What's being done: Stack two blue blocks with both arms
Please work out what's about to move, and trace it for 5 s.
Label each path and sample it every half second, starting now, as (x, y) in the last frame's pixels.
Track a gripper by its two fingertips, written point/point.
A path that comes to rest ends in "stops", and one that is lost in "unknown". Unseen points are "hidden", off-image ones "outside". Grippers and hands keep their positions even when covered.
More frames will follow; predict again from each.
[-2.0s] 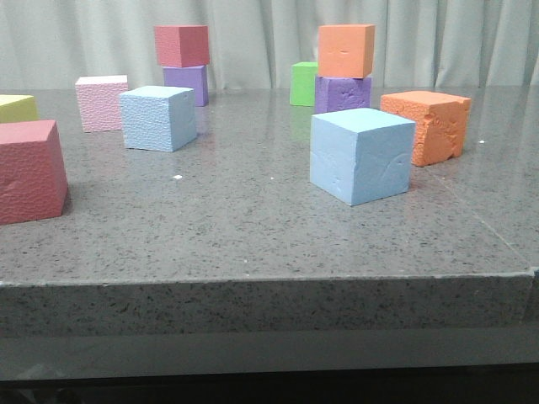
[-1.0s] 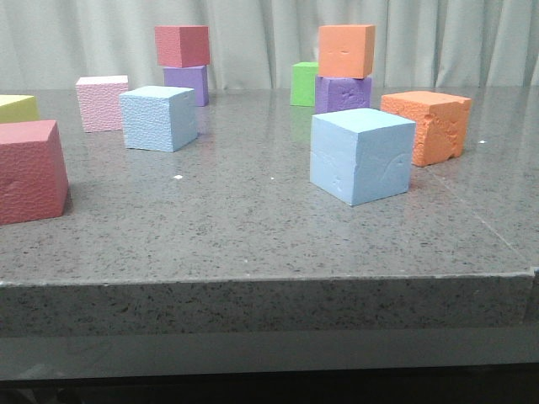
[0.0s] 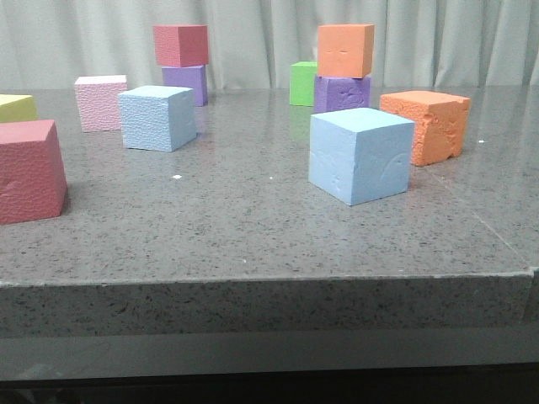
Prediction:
light blue foam block: (361, 154) (361, 154) (361, 154) (361, 154) (361, 154) (361, 154) (349, 141) (262, 159) (233, 177) (232, 188) (232, 188)
robot's right gripper: outside outside outside outside (330, 31)/(397, 47) (309, 99)/(372, 110) (316, 97)/(362, 106) (191, 87)/(249, 95) (177, 134)/(230, 128) (172, 19)/(249, 34) outside

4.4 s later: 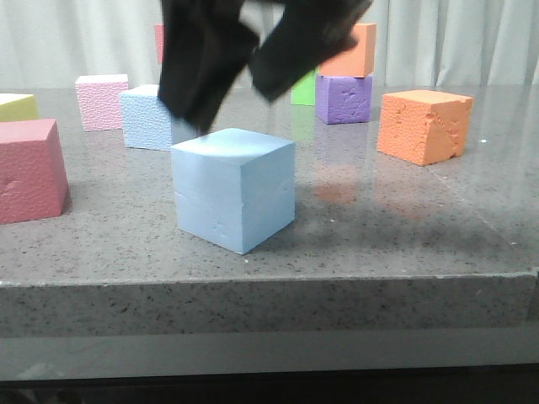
textured light blue foam block: (157, 118) (157, 118) (157, 118) (157, 118) (157, 118) (157, 118) (157, 118) (152, 104) (144, 65) (188, 31) (240, 29)
robot's left gripper: outside outside outside outside outside (143, 33)/(192, 39) (149, 56)/(194, 64) (156, 62)/(186, 68) outside outside outside
robot's right gripper: (163, 71)/(240, 75) outside outside outside outside outside stops

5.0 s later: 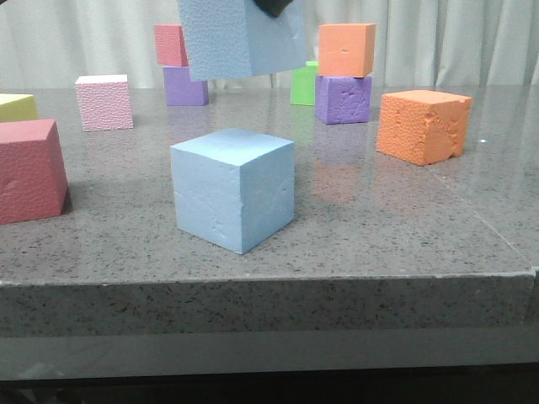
textured light blue foam block: (242, 29) (237, 84) (235, 94) (236, 97) stops
robot's left gripper: outside (225, 2)/outside (211, 15)/(263, 6) outside outside outside outside outside outside outside outside

